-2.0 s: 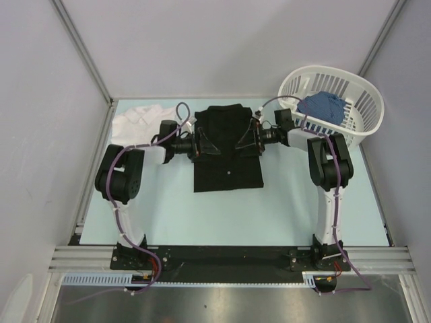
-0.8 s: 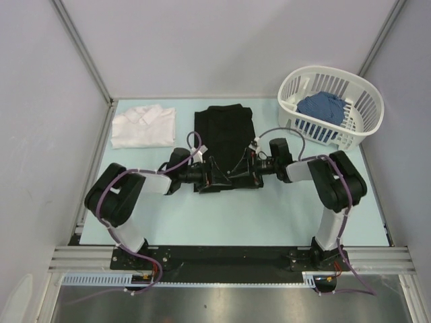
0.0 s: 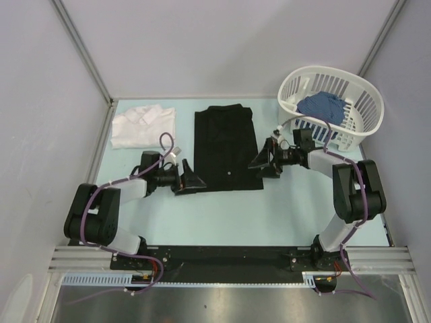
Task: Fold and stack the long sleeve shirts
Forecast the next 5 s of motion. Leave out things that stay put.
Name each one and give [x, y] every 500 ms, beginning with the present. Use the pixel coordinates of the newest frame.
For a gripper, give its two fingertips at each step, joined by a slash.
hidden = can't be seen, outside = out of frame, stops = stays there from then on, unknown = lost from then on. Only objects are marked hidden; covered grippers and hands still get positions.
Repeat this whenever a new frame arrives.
black button shirt: [227, 148] [227, 148] [227, 148] [227, 148] [227, 148] [227, 148] [227, 148] [226, 148] [226, 158] [228, 168] [226, 166]
robot's left gripper: [197, 191]/[206, 185] [218, 178]/[226, 171] [220, 164]/[227, 158] [198, 162]/[206, 154] [206, 150]/[216, 143] [204, 153]/[215, 171] [221, 189]/[221, 203] [223, 186]/[223, 186] [226, 211]/[226, 211] [225, 175]/[225, 175] [220, 156]/[220, 159]
robot's right gripper: [248, 167]/[255, 176] [234, 164]/[240, 174] [230, 145]/[238, 154] [240, 146]/[247, 155] [229, 138]/[236, 146] [235, 133]/[242, 138] [236, 146]/[245, 150] [241, 148]/[249, 151] [242, 145]/[250, 148] [244, 137]/[252, 139] [252, 136]/[259, 140]

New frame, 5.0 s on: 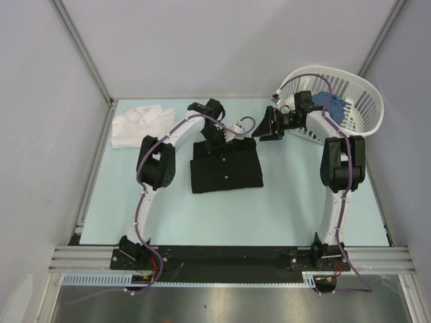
black button shirt: [226, 166] [226, 165] [226, 165] [228, 169] [228, 170] [228, 170] [228, 170] [228, 168] [229, 163] [228, 156] [227, 155]
robot's left gripper: [220, 157]/[220, 159] [190, 142]/[199, 149] [192, 187]/[199, 185] [195, 193]/[197, 192] [188, 158]/[196, 157] [190, 165]/[197, 163] [191, 169]/[198, 168] [197, 165]/[197, 165] [198, 149]/[198, 149] [196, 140]/[196, 140] [194, 141]/[194, 141]
robot's right gripper: [252, 136]/[259, 140] [254, 160]/[262, 164] [255, 181]/[258, 183] [257, 190]/[261, 193] [255, 154]/[262, 156] [253, 165]/[262, 166] [256, 164]/[263, 165] [258, 162]/[258, 162] [258, 140]/[258, 140] [253, 127]/[253, 127] [250, 129]/[250, 129]

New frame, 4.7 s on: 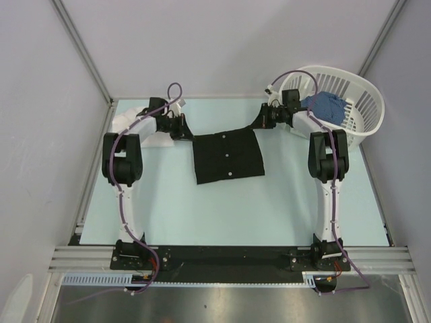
black button shirt: [228, 155] [227, 154] [226, 154] [226, 154] [226, 154] [226, 154] [226, 154] [226, 155] [224, 162] stops
white laundry basket: [332, 106] [335, 111] [338, 116] [336, 113] [334, 110] stops
crumpled blue shirt: [323, 108] [324, 114] [324, 120] [326, 115] [324, 111] stops
robot's left gripper: [195, 140]/[195, 140] [192, 142]/[196, 140] [184, 165]/[193, 162] [189, 172]/[197, 169] [186, 168]/[194, 165] [185, 172]/[193, 169] [190, 184]/[197, 181] [198, 182]/[199, 182] [191, 188]/[191, 188] [181, 176]/[189, 175] [194, 170]/[199, 170]
robot's right gripper: [251, 127]/[251, 127] [249, 130]/[251, 130] [254, 150]/[263, 153] [253, 147]/[262, 148] [251, 126]/[262, 123] [238, 133]/[245, 129] [252, 167]/[261, 167] [257, 171]/[259, 172] [255, 182]/[255, 182] [256, 164]/[268, 168] [252, 168]/[254, 169]

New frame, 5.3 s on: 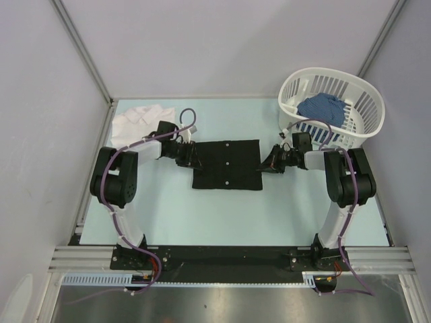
robot's left gripper: [200, 168]/[202, 168] [192, 154]/[203, 154] [215, 151]/[224, 146] [205, 150]/[212, 143] [214, 178]/[221, 173] [195, 179]/[204, 177] [172, 146]/[186, 147] [144, 143]/[161, 142] [139, 143]/[157, 143] [138, 144]/[155, 143] [149, 143]/[165, 145]
robot's right gripper: [257, 169]/[257, 169] [257, 157]/[268, 165] [229, 147]/[239, 151] [239, 141]/[248, 147] [228, 173]/[236, 176] [250, 177]/[259, 182] [219, 180]/[223, 173] [201, 194]/[202, 186] [196, 194]/[196, 186] [200, 202]/[199, 195] [217, 209]/[217, 209]

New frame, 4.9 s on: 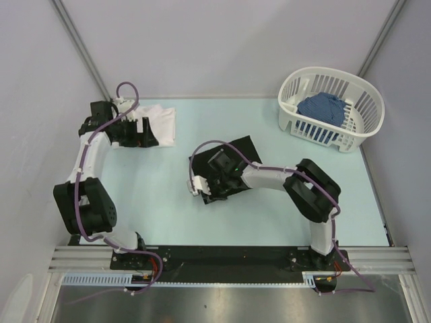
black button shirt: [226, 170] [235, 182] [238, 187] [239, 187] [239, 187] [239, 187] [239, 187] [242, 184] [245, 181] stops
robot's left gripper: [141, 143]/[159, 143] [190, 169]/[199, 168] [207, 176]/[213, 174] [213, 179]/[218, 176] [203, 179]/[210, 174] [186, 177]/[196, 171] [184, 178]/[195, 171] [194, 179]/[204, 172] [212, 178]/[221, 170] [222, 177]/[230, 169] [225, 178]/[230, 174]
robot's right gripper: [208, 202]/[208, 202] [252, 226]/[249, 221] [250, 192]/[250, 182] [249, 185]/[251, 176] [227, 180]/[231, 172] [212, 210]/[213, 200] [212, 212]/[212, 210] [220, 197]/[220, 197] [219, 197]/[219, 197] [222, 194]/[222, 194] [223, 193]/[223, 193]

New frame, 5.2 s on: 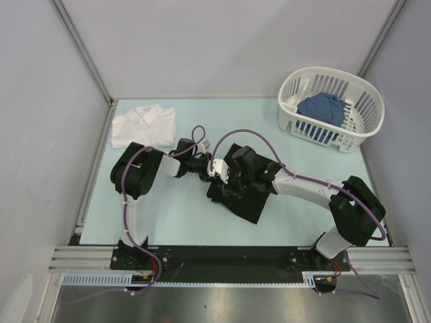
black button shirt: [244, 183] [224, 170] [184, 129] [210, 172] [224, 182] [224, 182] [224, 182] [224, 183] [213, 193] [214, 190] [216, 185]
robot's left gripper: [227, 179]/[227, 178] [213, 163]/[213, 163] [201, 129]/[201, 129] [224, 187]/[224, 187] [234, 172]/[245, 186] [192, 161]/[203, 164] [215, 133]/[222, 137] [220, 150]/[220, 150] [174, 182]/[182, 179] [165, 174]/[175, 172] [170, 177]/[178, 179]
robot's right gripper: [223, 195]/[223, 192] [241, 182]/[253, 167] [253, 167]/[267, 172] [262, 175]/[272, 189] [265, 183]/[273, 199] [251, 195]/[257, 202] [254, 187]/[260, 194] [258, 190]/[265, 197] [249, 191]/[258, 197] [251, 192]/[251, 192] [248, 154]/[253, 152]

